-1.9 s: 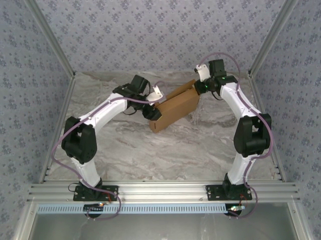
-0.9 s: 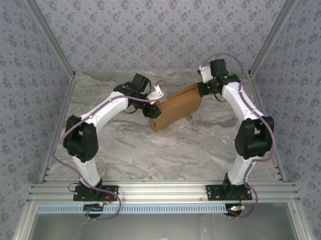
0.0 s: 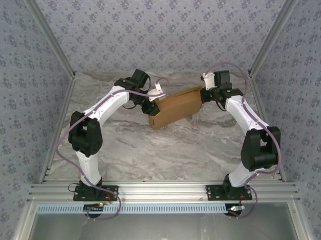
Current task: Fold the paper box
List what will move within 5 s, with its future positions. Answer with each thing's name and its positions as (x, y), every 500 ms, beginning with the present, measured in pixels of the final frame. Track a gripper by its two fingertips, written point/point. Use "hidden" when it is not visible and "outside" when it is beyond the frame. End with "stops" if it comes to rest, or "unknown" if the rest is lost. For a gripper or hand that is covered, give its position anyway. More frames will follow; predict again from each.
robot's left gripper: (156, 107)/(158, 112) (154, 104)/(158, 112) (152, 100)/(159, 109) (142, 100)/(149, 105) (144, 103)/(146, 105) (145, 103)/(146, 103) (149, 101)/(149, 101) (148, 101)/(148, 101) (148, 105)/(150, 105) (142, 103)/(150, 103) (149, 85)/(158, 90)

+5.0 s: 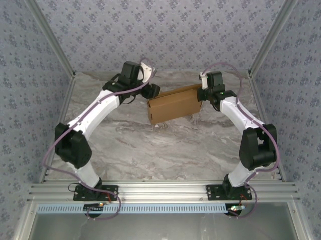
robot's left gripper: (150, 85)/(159, 90) (161, 96)/(167, 104) (162, 100)/(168, 109) (160, 101)/(166, 112) (162, 104)/(165, 111) (162, 104)/(165, 111) (162, 105)/(165, 110) (162, 105)/(165, 110) (162, 104)/(166, 112) (163, 98)/(170, 108) (141, 102)/(150, 102)
robot's right gripper: (201, 91)/(201, 91) (201, 91)/(201, 91) (200, 91)/(201, 91) (200, 91)/(200, 91) (199, 91)/(200, 91) (200, 94)/(205, 93) (201, 92)/(210, 92) (197, 87)/(206, 87) (198, 90)/(205, 91) stops

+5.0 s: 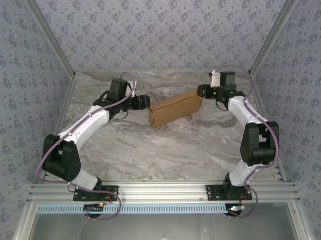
robot's left gripper: (140, 102)/(150, 101) (147, 108)/(153, 106) (149, 108)/(153, 106) (147, 105)/(151, 103) (145, 107)/(151, 104) (146, 106)/(151, 104) (147, 106)/(151, 104) (140, 106)/(149, 103) (146, 95)/(158, 102) (161, 102)/(168, 115) (163, 107)/(167, 116)
robot's right gripper: (198, 90)/(205, 91) (198, 90)/(205, 90) (200, 92)/(206, 93) (200, 100)/(206, 101) (201, 100)/(207, 102) (202, 103)/(206, 105) (203, 104)/(205, 105) (202, 101)/(204, 102) stops

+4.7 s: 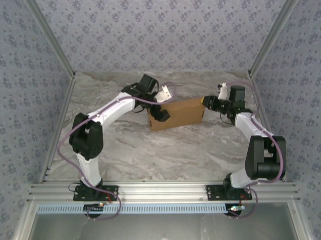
brown cardboard box: (176, 114) (174, 109) (171, 104) (170, 101) (173, 106) (173, 109) (173, 111) stops
robot's left gripper: (162, 104)/(169, 116) (164, 109)/(167, 115) (159, 102)/(163, 110) (160, 100)/(162, 109) (165, 108)/(167, 118) (165, 112)/(170, 127) (165, 118)/(169, 134) (158, 109)/(169, 124) (101, 100)/(120, 100) (84, 111)/(101, 106) (87, 120)/(104, 116)
robot's right gripper: (202, 100)/(203, 101) (201, 100)/(203, 101) (204, 97)/(210, 99) (207, 96)/(214, 98) (207, 101)/(214, 103) (206, 102)/(213, 105) (206, 103)/(213, 106) (198, 109)/(206, 110) (213, 106)/(232, 108) (225, 115)/(243, 119) (217, 114)/(235, 116)

